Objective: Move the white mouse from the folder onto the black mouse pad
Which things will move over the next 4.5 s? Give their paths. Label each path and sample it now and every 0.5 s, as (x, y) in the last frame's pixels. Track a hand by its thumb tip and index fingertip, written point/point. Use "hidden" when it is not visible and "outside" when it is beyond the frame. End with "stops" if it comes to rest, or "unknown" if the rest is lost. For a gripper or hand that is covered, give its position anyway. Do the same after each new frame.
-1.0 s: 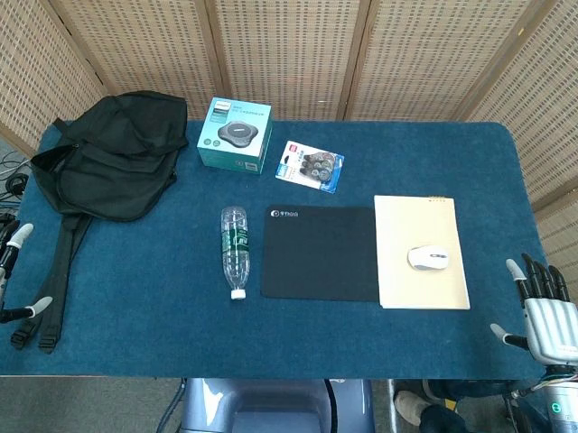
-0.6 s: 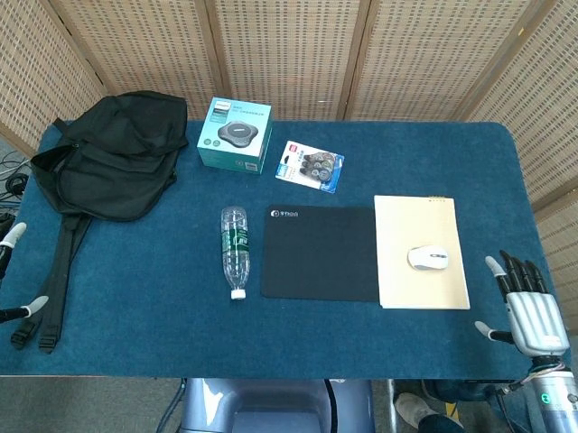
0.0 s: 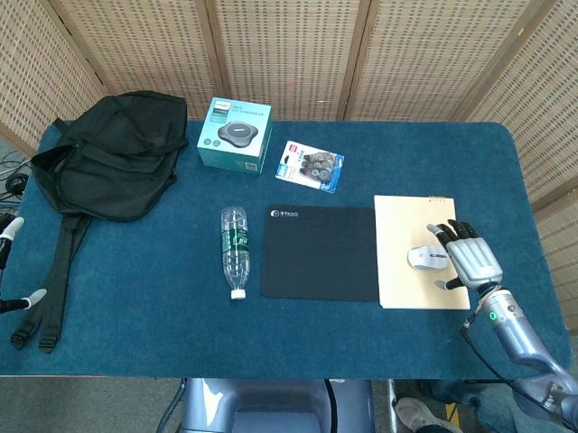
white computer mouse: (428, 258) (428, 258) (428, 258) (424, 251) (360, 242) (321, 260) (320, 267) stops
left robot hand: (45, 290)/(23, 219) (49, 289)/(28, 218) (49, 288)/(27, 216) (51, 288)/(31, 216) (47, 287)/(26, 216) (43, 285)/(21, 216) (40, 283)/(18, 215) (43, 284)/(22, 216) (47, 285)/(28, 217) (57, 288)/(42, 219)
right robot hand: (437, 283)/(429, 226) (437, 277)/(425, 230) (435, 273)/(422, 240) (433, 267)/(419, 236) (370, 252)/(344, 229) (332, 263)/(300, 259) (332, 269)/(296, 273) (329, 273)/(284, 273) (339, 252)/(303, 240) (439, 249)/(420, 195)

